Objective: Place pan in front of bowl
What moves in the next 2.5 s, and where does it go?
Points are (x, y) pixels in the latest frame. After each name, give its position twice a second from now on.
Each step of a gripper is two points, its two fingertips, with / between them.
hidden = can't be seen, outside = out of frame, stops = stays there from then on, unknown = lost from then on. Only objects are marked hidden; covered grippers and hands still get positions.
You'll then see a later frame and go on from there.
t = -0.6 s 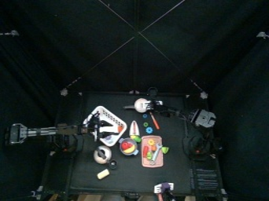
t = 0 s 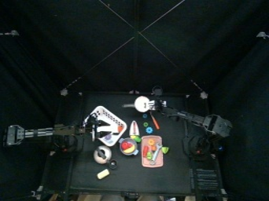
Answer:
white pan with gray handle: (141, 104) (137, 128) (135, 144) (132, 160) (130, 168) (129, 167)
right gripper: (144, 106)/(144, 104) (141, 128)/(141, 126) (139, 144)/(139, 142) (138, 159)/(136, 157) (136, 167)/(134, 165) (134, 165)/(132, 163)

